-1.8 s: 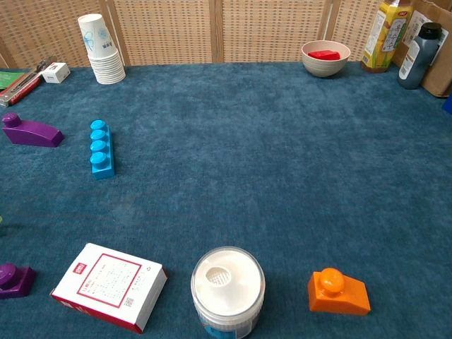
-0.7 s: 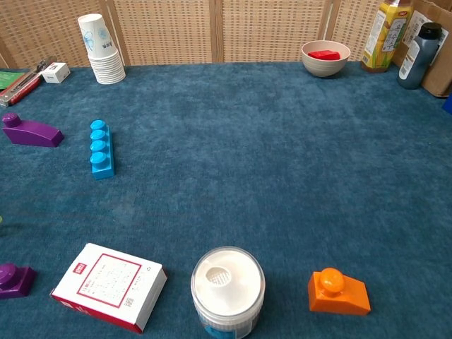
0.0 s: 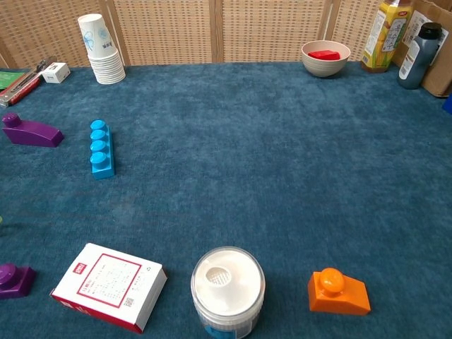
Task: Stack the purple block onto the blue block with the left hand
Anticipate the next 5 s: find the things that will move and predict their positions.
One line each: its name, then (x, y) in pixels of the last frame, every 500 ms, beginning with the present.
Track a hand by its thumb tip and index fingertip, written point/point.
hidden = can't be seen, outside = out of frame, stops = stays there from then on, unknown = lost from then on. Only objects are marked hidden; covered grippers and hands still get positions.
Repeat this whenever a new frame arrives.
purple curved block: (32, 132) (32, 132) (32, 132) (32, 132) (33, 132) (35, 123) (42, 98) (52, 105) (65, 121) (77, 128) (87, 134)
silver robot hand: outside outside (0, 130)/(14, 101) (13, 141)/(35, 116) (24, 141)/(38, 121) (33, 131)/(41, 114) (39, 109)/(49, 89) (47, 115)/(61, 97) (58, 130)/(75, 113) (70, 136)/(87, 122) (78, 141)/(96, 129)

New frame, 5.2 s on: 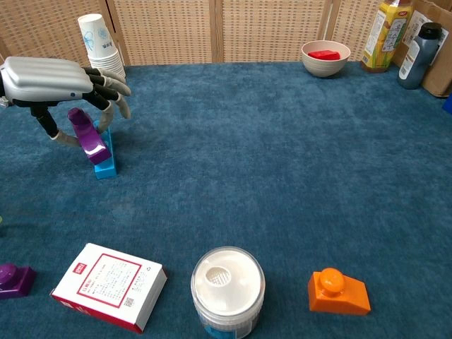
purple curved block: (90, 137) (100, 132) (98, 131) (97, 132) (98, 134) (98, 135) (99, 136) (101, 134) (103, 136) stops
silver robot hand: (81, 143)/(98, 131) (93, 140)/(109, 126) (91, 139)/(108, 125) (90, 140)/(106, 127) (90, 141)/(108, 129) (91, 143)/(109, 131) (93, 143)/(110, 132) (94, 142)/(111, 130) (95, 144)/(112, 132) stops

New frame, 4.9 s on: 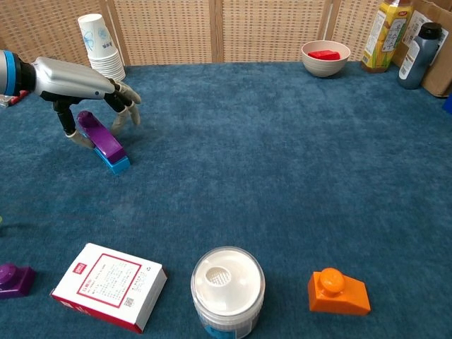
silver robot hand: (94, 146)/(112, 133) (94, 147)/(116, 134) (94, 143)/(133, 129) (100, 129)/(153, 93) (97, 117)/(146, 71) (111, 103)/(138, 71) (126, 112)/(143, 91) (136, 124)/(150, 103) (141, 129)/(155, 107) (144, 131)/(156, 110) (146, 133)/(157, 111)

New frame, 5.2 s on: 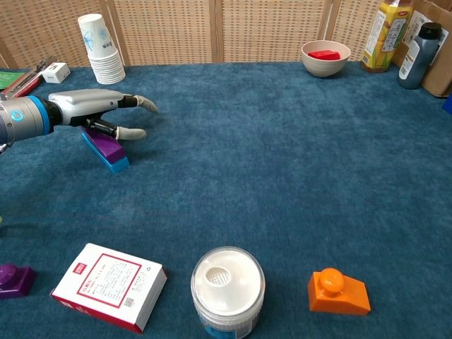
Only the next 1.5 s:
silver robot hand: (146, 133)/(157, 112) (146, 118)/(160, 95) (113, 84)/(134, 57) outside

